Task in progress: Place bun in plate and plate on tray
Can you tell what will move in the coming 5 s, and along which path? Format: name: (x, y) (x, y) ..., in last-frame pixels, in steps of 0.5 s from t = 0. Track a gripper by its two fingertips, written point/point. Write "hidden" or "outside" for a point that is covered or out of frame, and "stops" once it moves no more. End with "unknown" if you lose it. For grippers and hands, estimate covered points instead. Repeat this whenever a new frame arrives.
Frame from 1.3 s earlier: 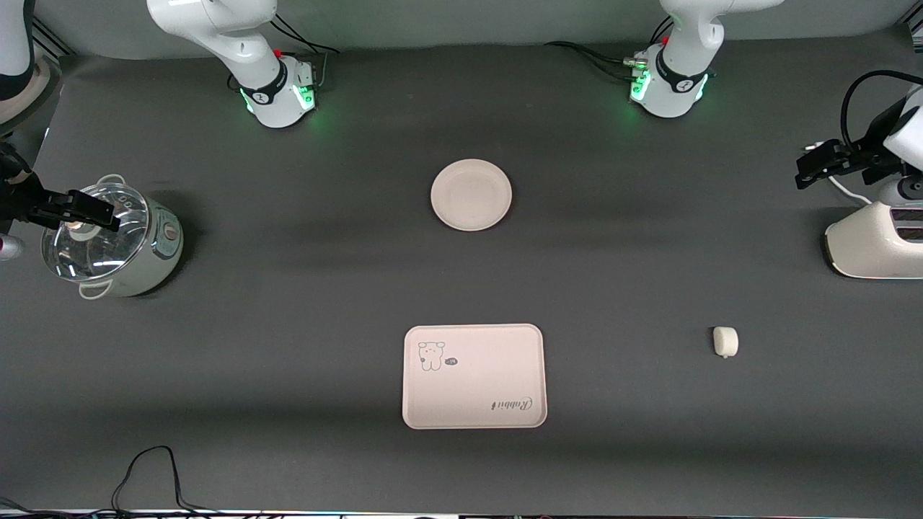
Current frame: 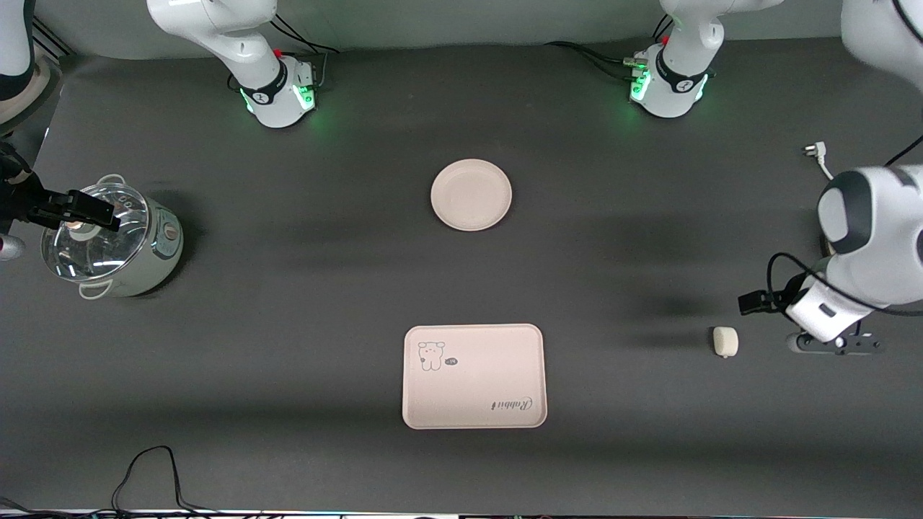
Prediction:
small white bun: (725, 342) (727, 343) (729, 345) (731, 346) (724, 296) (698, 244) (557, 198) (472, 174) hidden hidden hidden
robot's left gripper: (744, 311)/(792, 312) (713, 336)/(754, 339) (716, 339)/(746, 342) (724, 342)/(738, 344) (735, 312)/(752, 313) (688, 234)/(708, 233) (549, 197)/(568, 193) (464, 186)/(482, 184) (452, 197)/(468, 195) (460, 196)/(476, 194) (452, 196)/(487, 192)

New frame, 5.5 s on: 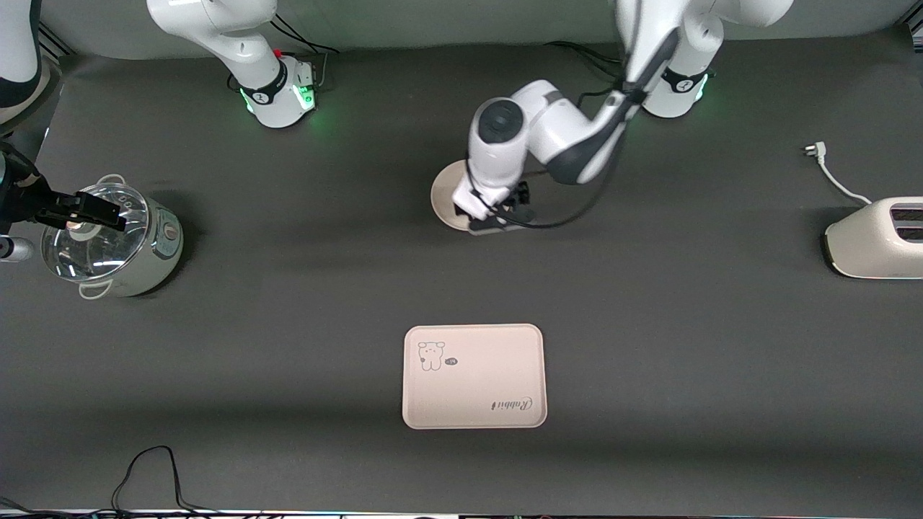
robot's left gripper: (468, 214)/(507, 208) (582, 273)/(627, 259) (701, 283)/(749, 266) (801, 258)/(857, 249) (811, 223)/(872, 216) (796, 223)/(857, 218) stops
robot's right gripper: (67, 223)/(121, 226) (141, 198)/(195, 195) (318, 121)/(372, 119) (375, 103)/(427, 97) (398, 153)/(443, 149) (403, 186)/(442, 182) (412, 206)/(447, 201) (417, 205)/(451, 201) (418, 204)/(449, 201) (426, 203)/(441, 202) (433, 203)/(435, 202)

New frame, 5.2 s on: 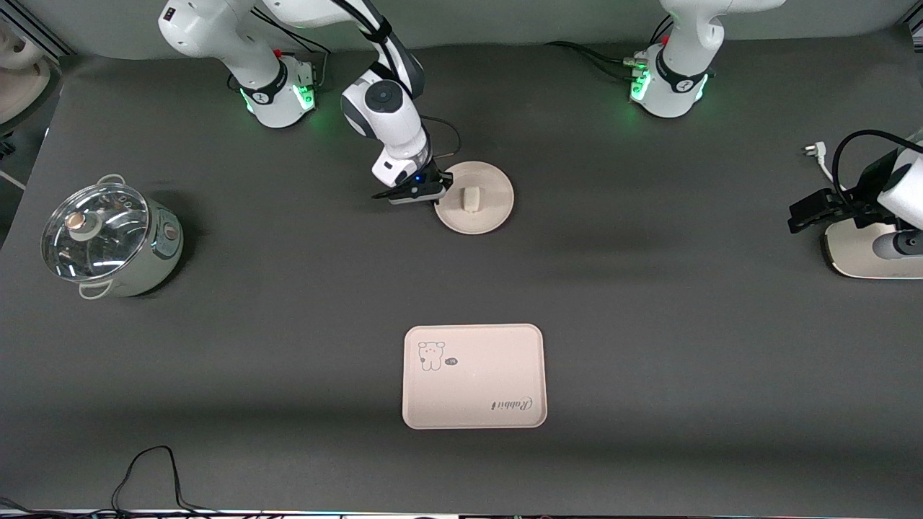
small white bun: (472, 199) (471, 197) (469, 177) (471, 204) (478, 297) (479, 362) (479, 379) stops
round beige plate: (473, 198) (473, 195) (472, 174) (474, 202) (480, 296) (480, 362) (480, 380) stops
robot's right gripper: (434, 202)/(436, 202) (431, 200)/(432, 199) (425, 181)/(427, 180) (426, 207)/(428, 207) (429, 299)/(431, 298) (430, 368)/(431, 368) (435, 375)/(436, 376) (438, 375)/(440, 375) (426, 377)/(453, 378) (379, 342)/(421, 343) (226, 266)/(276, 265)

